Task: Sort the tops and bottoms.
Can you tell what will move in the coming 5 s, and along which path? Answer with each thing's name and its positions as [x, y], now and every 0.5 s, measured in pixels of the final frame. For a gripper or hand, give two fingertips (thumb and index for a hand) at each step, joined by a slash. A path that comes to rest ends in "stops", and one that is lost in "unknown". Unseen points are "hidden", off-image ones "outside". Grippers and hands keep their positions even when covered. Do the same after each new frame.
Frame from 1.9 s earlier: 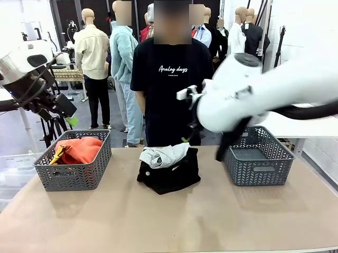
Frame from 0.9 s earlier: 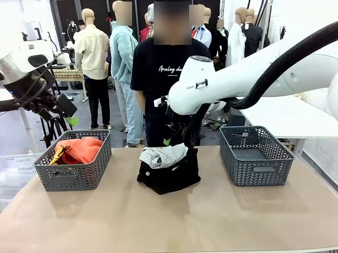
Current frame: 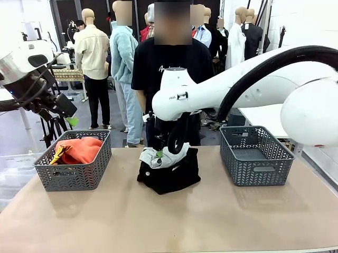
light grey garment: [164, 157] [164, 159] [165, 157] [165, 156] [165, 137] [163, 126] [164, 122] [167, 120] [169, 117] [171, 115] [171, 115]
robot's right gripper: [173, 146]/[160, 155] [174, 153]/[161, 161] [172, 156]/[165, 160] [170, 157]/[168, 158] [166, 123]/[164, 124] [164, 109]/[162, 110] [165, 103]/[163, 104] [172, 96]/[170, 97] stops

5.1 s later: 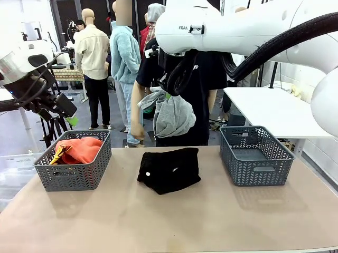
light grey garment: [171, 115] [171, 115] [171, 115] [171, 115] [171, 115] [171, 115] [171, 115] [171, 115] [171, 115] [162, 115] [140, 115]
human hand on the left: [142, 138]/[138, 140] [88, 106]/[86, 111] [80, 110]/[74, 116] [79, 114]/[74, 120] [82, 111]/[77, 120] [85, 107]/[81, 118] [86, 106]/[83, 118] [87, 106]/[84, 117] stops
robot's right gripper: [171, 96]/[169, 97] [171, 96]/[169, 97] [171, 96]/[169, 97] [171, 96]/[169, 97] [171, 96]/[169, 97] [171, 96]/[169, 97] [171, 96]/[169, 97] [171, 96]/[169, 97] [171, 96]/[169, 97] [169, 95]/[167, 96] [139, 94]/[137, 95]

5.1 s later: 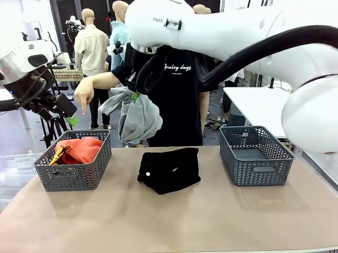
light grey garment: [135, 115] [127, 118] [108, 119] [100, 118] [98, 117] [89, 117] [77, 129] [77, 139] [77, 145] [77, 150] [78, 152]
human hand on the left: [88, 103]/[84, 115] [87, 103]/[84, 114] [87, 103]/[84, 114] [87, 103]/[83, 114] [87, 103]/[83, 114] [86, 103]/[83, 114] [87, 103]/[84, 114] outside outside [145, 141]/[143, 145] [147, 138]/[145, 143]
robot's left gripper: [74, 123]/[50, 119] [61, 123]/[36, 118] [43, 121]/[16, 116] [49, 124]/[23, 120] stops
robot's right gripper: [137, 97]/[136, 99] [132, 99]/[131, 100] [109, 103]/[108, 104] [97, 99]/[95, 100] [100, 100]/[99, 101] [93, 99]/[91, 100] [80, 112]/[78, 114] [82, 121]/[81, 123] [84, 123]/[80, 129] [87, 110]/[78, 121] [86, 104]/[77, 116]

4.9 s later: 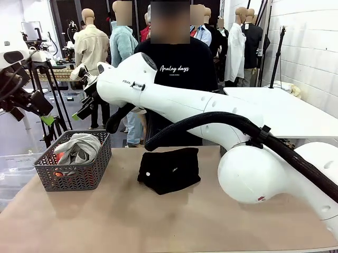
robot's right gripper: [86, 103]/[77, 116] [87, 104]/[77, 117] [87, 104]/[77, 117] [95, 79]/[85, 92] [133, 38]/[120, 49] [141, 31]/[128, 41] [154, 31]/[140, 39] [209, 31]/[195, 36] [247, 47]/[234, 50] [239, 52]/[226, 56] [269, 94]/[258, 96]

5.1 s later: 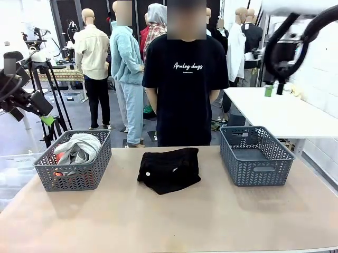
robot's left gripper: [48, 123]/[22, 119] [55, 122]/[29, 117] [99, 118]/[75, 114] [118, 112]/[96, 109] [136, 107]/[113, 106] [176, 136]/[154, 135] [179, 139]/[158, 139] [181, 139]/[159, 139] [181, 150]/[160, 150] [185, 156]/[164, 156] [188, 160]/[167, 162]
robot's right gripper: [280, 94]/[268, 96] [294, 93]/[282, 93] [290, 93]/[278, 94] stops

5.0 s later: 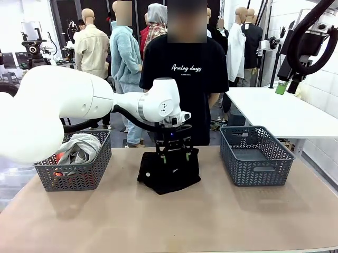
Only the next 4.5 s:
black trousers: [170, 170] [170, 170] [170, 170] [170, 170] [170, 170] [169, 160] [168, 155] [168, 150] [167, 142] [166, 134]
robot's left gripper: [188, 160]/[167, 162] [187, 163]/[167, 165] [180, 166]/[170, 167] [177, 167]/[175, 167] [177, 166]/[175, 166] [169, 132]/[167, 132] [168, 123]/[165, 123] [167, 122]/[165, 122] [161, 84]/[159, 84] [163, 76]/[160, 76]

